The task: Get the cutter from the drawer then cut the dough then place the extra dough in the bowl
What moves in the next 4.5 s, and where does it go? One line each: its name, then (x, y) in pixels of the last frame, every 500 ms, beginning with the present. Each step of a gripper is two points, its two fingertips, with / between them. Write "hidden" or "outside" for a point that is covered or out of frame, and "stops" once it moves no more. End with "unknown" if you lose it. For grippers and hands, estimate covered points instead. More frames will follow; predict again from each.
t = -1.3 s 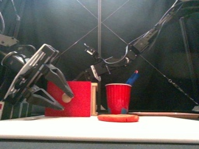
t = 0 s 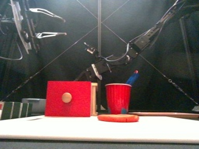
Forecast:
round metal cutter: hidden hidden hidden hidden hidden hidden hidden (70, 83) (77, 69) (107, 68)
robot's left gripper: (63, 37)/(60, 16) (63, 42)/(61, 23) (63, 35)/(58, 18) (54, 26)/(47, 12) (52, 29)/(45, 15) (52, 33)/(45, 19) (52, 36)/(46, 23) (51, 37)/(46, 24) (52, 38)/(46, 25) (52, 39)/(47, 27)
robot's right gripper: (74, 84)/(74, 84) (70, 68)/(70, 68) (75, 62)/(75, 62) (74, 68)/(78, 73) (72, 81)/(76, 84) (73, 85)/(75, 86) (73, 84)/(74, 85) (72, 69)/(73, 70) (76, 50)/(76, 51) (108, 43)/(107, 45)

